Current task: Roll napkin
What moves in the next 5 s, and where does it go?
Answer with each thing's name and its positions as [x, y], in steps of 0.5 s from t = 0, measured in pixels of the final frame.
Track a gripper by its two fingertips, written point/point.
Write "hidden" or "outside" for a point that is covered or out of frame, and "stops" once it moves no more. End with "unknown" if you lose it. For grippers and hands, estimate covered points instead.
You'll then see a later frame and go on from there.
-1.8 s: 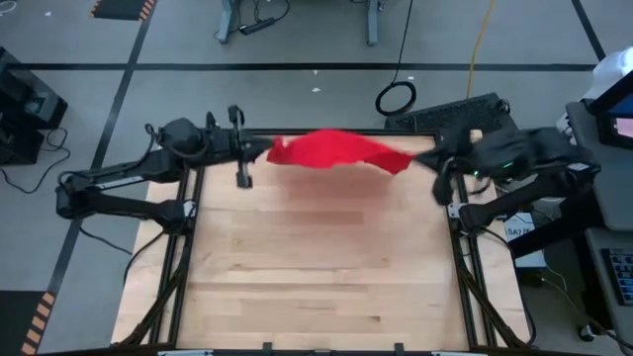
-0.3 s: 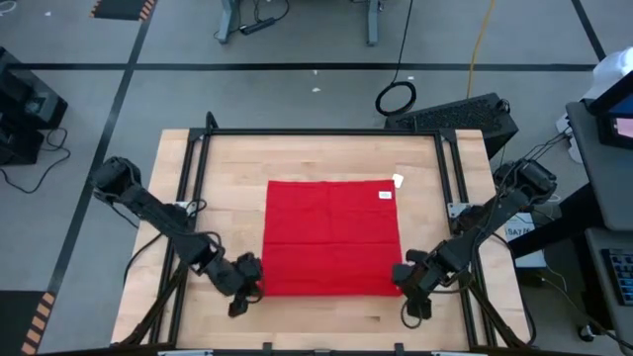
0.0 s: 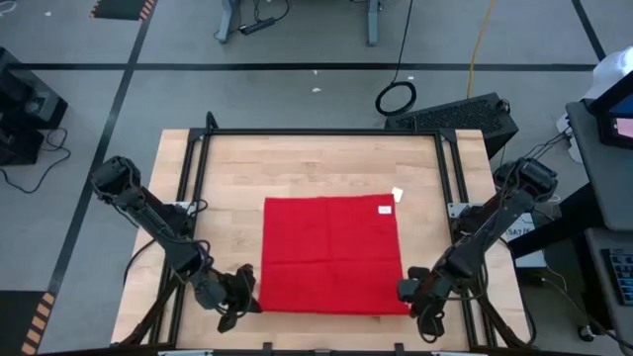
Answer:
red cloth napkin: [332, 255] [337, 246] [329, 231] [327, 226] [325, 223] [325, 223] [324, 222] [321, 223] stops
robot's left gripper: [261, 312]/[261, 312] [269, 270]/[269, 270] [259, 214]/[259, 214] [260, 201]/[260, 201] [262, 198]/[265, 203] [268, 212]/[272, 222] [267, 229]/[268, 231] [255, 214]/[255, 215] [261, 214]/[261, 215] [275, 236]/[276, 237] [270, 218]/[271, 219]
robot's right gripper: [414, 318]/[414, 318] [417, 270]/[417, 270] [395, 210]/[395, 210] [389, 201]/[389, 201] [388, 201]/[390, 198] [385, 215]/[389, 208] [375, 230]/[375, 230] [361, 254]/[361, 254] [348, 261]/[348, 260] [349, 260]/[349, 260] [344, 269]/[344, 268]

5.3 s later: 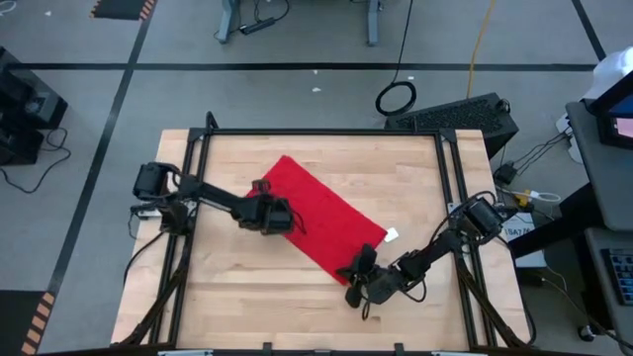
robot's left gripper: [271, 197]/[271, 198] [260, 209]/[261, 210] [263, 194]/[263, 195] [275, 188]/[276, 188] [278, 208]/[279, 208] [283, 190]/[284, 191] [292, 189]/[292, 190] [288, 177]/[289, 178] [277, 176]/[282, 182] [284, 174]/[290, 181] [277, 169]/[285, 175]
robot's right gripper: [335, 271]/[335, 271] [342, 244]/[342, 243] [338, 259]/[338, 258] [328, 262]/[328, 262] [330, 243]/[330, 243] [319, 253]/[319, 253] [336, 236]/[336, 236] [351, 215]/[351, 215] [346, 208]/[346, 208] [341, 211]/[342, 211] [338, 209]/[338, 209]

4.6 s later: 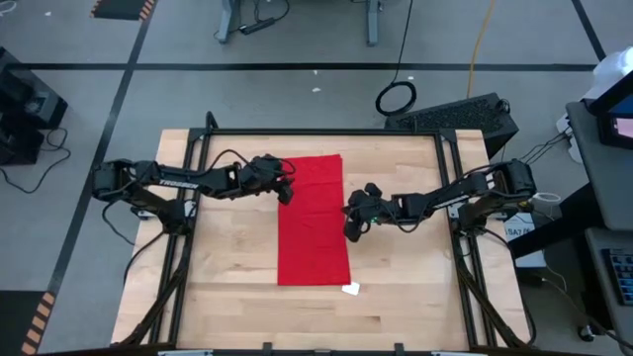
robot's left gripper: [287, 172]/[294, 179] [275, 169]/[285, 175] [269, 170]/[285, 180] [274, 173]/[289, 184] [276, 167]/[289, 179] [282, 171]/[294, 183] [279, 173]/[291, 184] [279, 175]/[291, 186] [281, 170]/[293, 183] [279, 176]/[289, 189] [278, 170]/[288, 185]
robot's right gripper: [341, 210]/[341, 210] [338, 209]/[338, 209] [334, 214]/[338, 207] [332, 206]/[340, 197] [332, 198]/[341, 190] [334, 184]/[343, 178] [329, 179]/[339, 173] [334, 174]/[344, 169] [334, 168]/[344, 162] [336, 191]/[344, 182] [325, 249]/[327, 243]

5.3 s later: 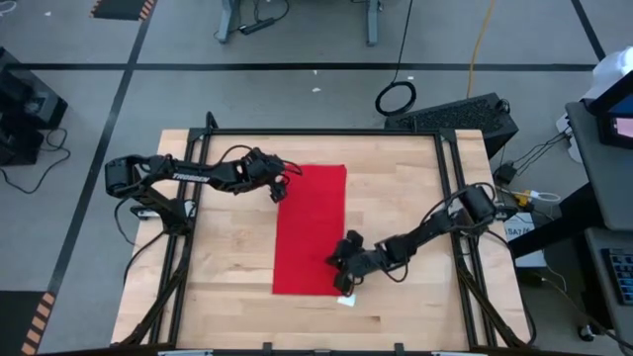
red cloth napkin: [310, 230] [314, 242] [318, 249] [321, 251] stops
robot's left gripper: [274, 162]/[284, 178] [271, 170]/[284, 183] [273, 172]/[284, 185] [277, 176]/[288, 190] [277, 172]/[288, 186] [276, 179]/[287, 192] [276, 184]/[287, 197] [276, 185]/[287, 199] [281, 191]/[285, 199] [288, 194]/[288, 195] [294, 191]/[294, 192]
robot's right gripper: [328, 264]/[328, 263] [330, 281]/[331, 280] [336, 275]/[336, 274] [341, 278]/[342, 273] [348, 262]/[352, 247] [348, 249]/[352, 234] [350, 250]/[354, 235] [344, 251]/[348, 236] [343, 247]/[348, 232] [344, 202]/[352, 191] [346, 182]/[357, 175]

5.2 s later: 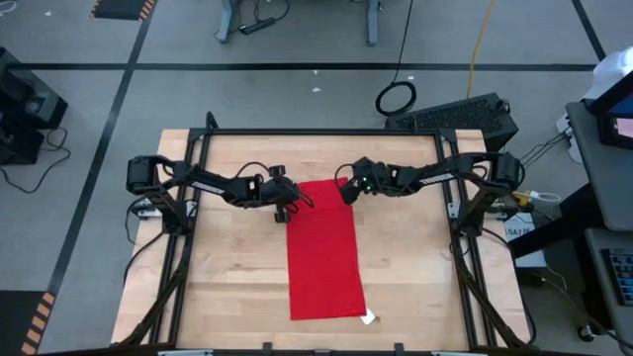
red cloth napkin: [323, 250] [323, 250] [323, 253] [322, 252] [320, 254] [318, 256] [317, 257] [319, 242] [321, 227] [323, 218] [323, 228]
robot's left gripper: [295, 191]/[295, 192] [295, 192]/[295, 192] [295, 192]/[295, 192] [294, 190]/[294, 191] [285, 182]/[291, 194] [284, 174]/[292, 187] [285, 177]/[293, 192] [289, 185]/[291, 192] [292, 175]/[292, 175] [291, 163]/[291, 163] [296, 193]/[296, 193]
robot's right gripper: [342, 185]/[354, 178] [338, 183]/[348, 178] [339, 190]/[346, 186] [341, 189]/[342, 188] [340, 192]/[340, 192] [339, 192]/[339, 192] [339, 192]/[339, 192] [339, 192]/[339, 192] [341, 178]/[341, 178] [340, 166]/[340, 165] [339, 195]/[339, 195]

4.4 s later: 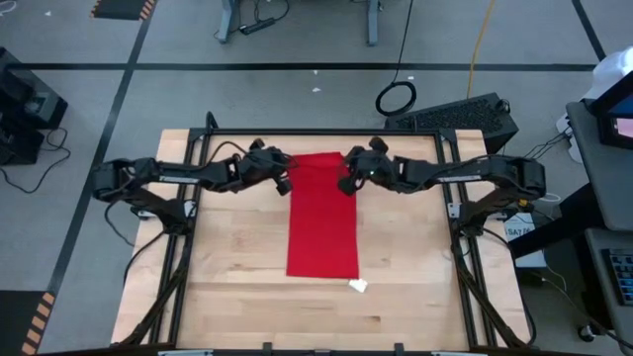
red cloth napkin: [322, 216] [323, 225] [323, 235] [324, 243] [324, 246] [323, 246] [323, 245] [323, 244] [323, 246] [322, 254] [321, 261]
robot's left gripper: [289, 159]/[290, 159] [294, 186]/[294, 186] [297, 210]/[297, 210] [294, 226]/[294, 227] [294, 227]/[294, 227] [296, 225]/[296, 225] [291, 234]/[291, 235] [297, 196]/[297, 197] [294, 215]/[294, 215] [287, 246]/[287, 246] [289, 260]/[289, 261]
robot's right gripper: [343, 160]/[343, 159] [339, 188]/[339, 187] [343, 217]/[343, 216] [347, 236]/[347, 235] [345, 243]/[345, 243] [344, 239]/[344, 239] [345, 250]/[345, 250] [344, 205]/[344, 204] [346, 221]/[346, 220] [341, 254]/[341, 253] [344, 270]/[344, 269]

